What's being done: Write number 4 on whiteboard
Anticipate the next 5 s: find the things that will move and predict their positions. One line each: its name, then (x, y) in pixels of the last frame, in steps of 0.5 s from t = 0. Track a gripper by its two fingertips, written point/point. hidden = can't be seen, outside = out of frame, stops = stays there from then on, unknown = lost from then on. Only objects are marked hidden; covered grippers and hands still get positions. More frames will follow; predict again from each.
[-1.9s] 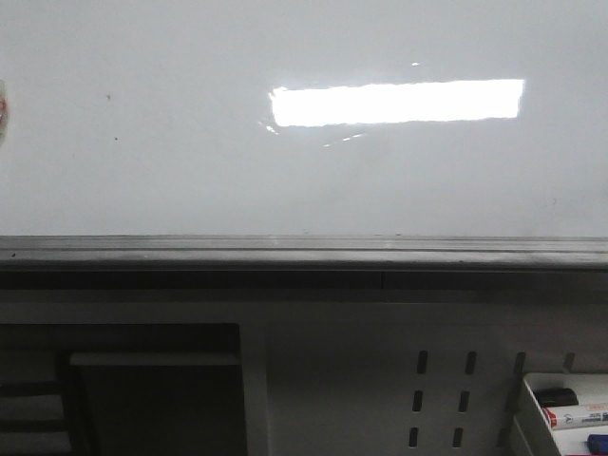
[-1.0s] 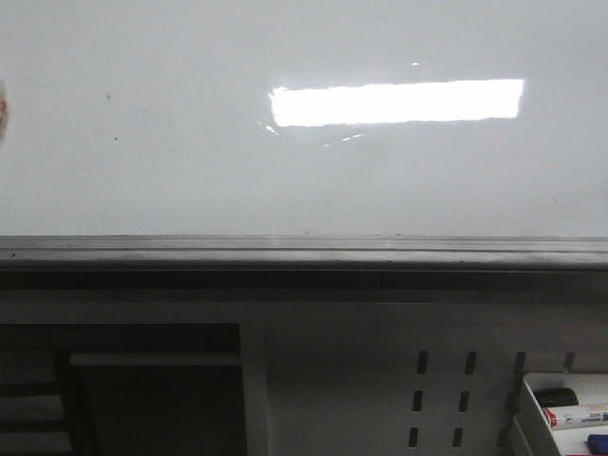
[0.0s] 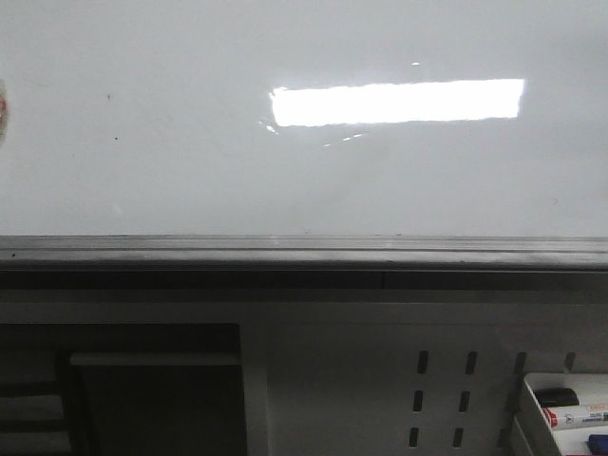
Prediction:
tape-wrapped black marker: (1, 108) (1, 108) (1, 108) (1, 108) (1, 108) (2, 105) hidden hidden (187, 54) (218, 48) (246, 43)
robot's left gripper: outside outside outside outside outside outside/(8, 117) outside/(0, 122) outside (94, 23)/(97, 24) (227, 69)/(228, 72) (220, 65)/(221, 69)
robot's right gripper: outside outside outside outside outside outside outside outside outside outside (328, 8)/(324, 3)

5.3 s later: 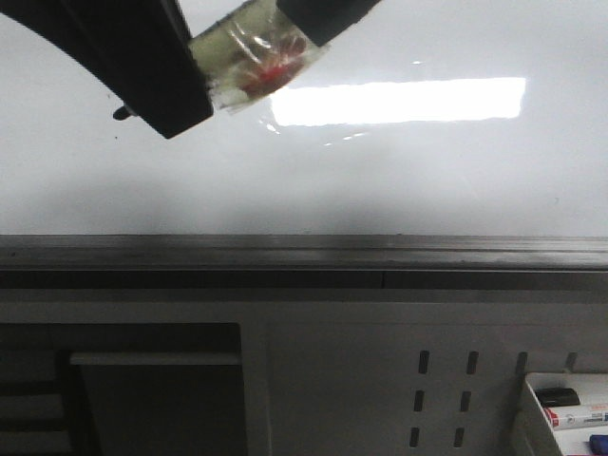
tape-wrapped black marker: (242, 44) (240, 46) (403, 30) (372, 51) (341, 72) (310, 104) (329, 98) (350, 90) (328, 64) (326, 17) (327, 14)
robot's left gripper: (217, 65)/(218, 70) (215, 66)/(215, 73) outside outside outside outside outside outside outside outside outside/(309, 10)
robot's right gripper: (324, 5)/(322, 2) (324, 5)/(322, 4) (463, 2)/outside (509, 25)/(518, 25) (400, 18)/(411, 22) (319, 92)/(332, 94) (422, 73)/(432, 76) (369, 32)/(380, 34) (366, 118)/(376, 117) outside outside

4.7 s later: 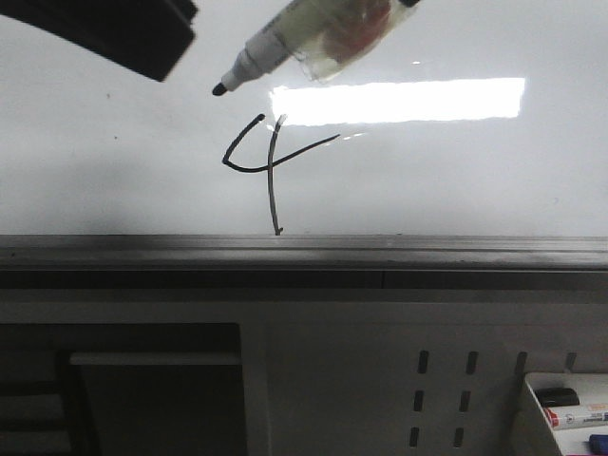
tape-wrapped black marker: (327, 14) (327, 14) (273, 20) (220, 25) (142, 32) (3, 45) (1, 68) stops
robot's left gripper: outside (299, 8)/(306, 17) (299, 13)/(301, 17) (296, 12)/(298, 16) (110, 30)/(115, 31) outside outside outside outside outside outside

